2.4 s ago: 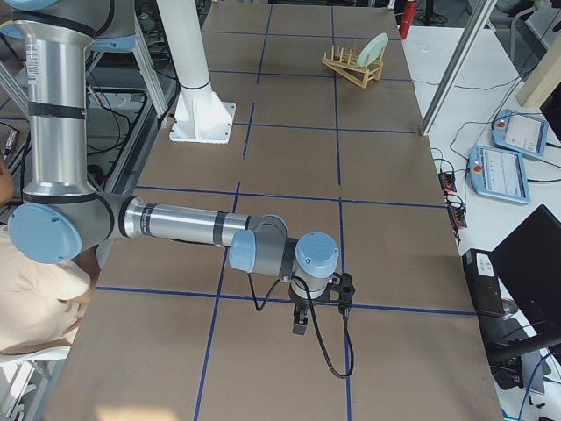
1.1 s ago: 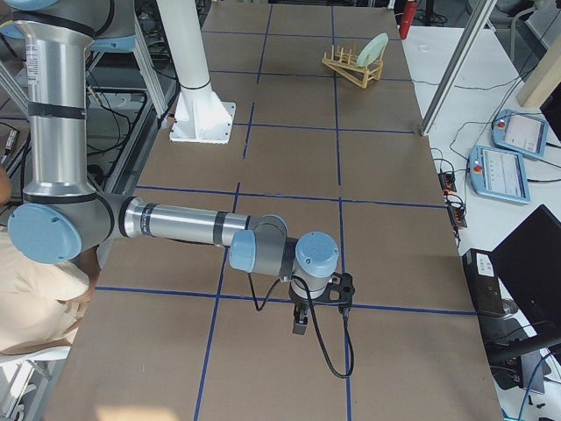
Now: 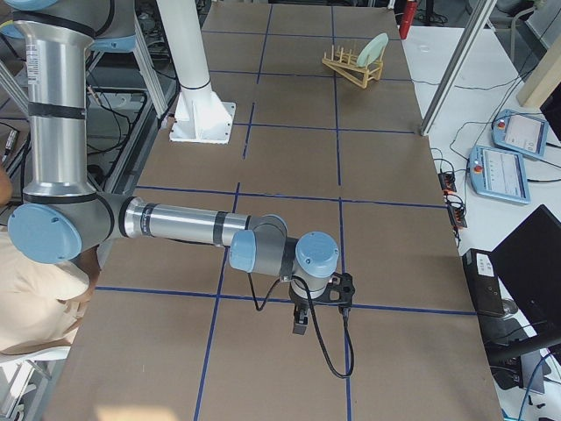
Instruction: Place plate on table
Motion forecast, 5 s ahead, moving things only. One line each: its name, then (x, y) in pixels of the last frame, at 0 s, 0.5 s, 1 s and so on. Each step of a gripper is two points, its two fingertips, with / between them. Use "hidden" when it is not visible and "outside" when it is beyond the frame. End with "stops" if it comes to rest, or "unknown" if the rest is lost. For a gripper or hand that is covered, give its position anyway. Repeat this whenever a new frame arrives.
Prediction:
pale green plate: (373, 50) (373, 50) (373, 50) (373, 50) (373, 50) (374, 51) (372, 51) (367, 53) (362, 54) (347, 63) (328, 74)
right gripper: outside (359, 14)/(369, 10) (367, 25)/(379, 17) (375, 36)/(389, 24) (379, 36)/(388, 27) (382, 35)/(387, 31) (383, 36)/(385, 34) (379, 40)/(382, 37) (375, 43)/(378, 40) (358, 58)/(361, 55) (336, 78)/(337, 76)

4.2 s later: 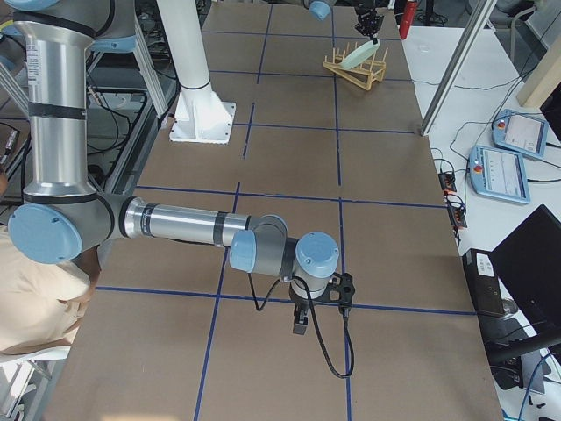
pale green plate: (360, 54) (341, 66) (322, 78) (308, 87) (304, 91) (301, 95) stops
right gripper: (374, 44)/(377, 41) (351, 64)/(353, 62) (328, 84)/(330, 82) (312, 100)/(313, 97) (308, 104)/(309, 101) (307, 102)/(309, 98) (326, 68)/(327, 64) (338, 45)/(339, 39) outside outside outside

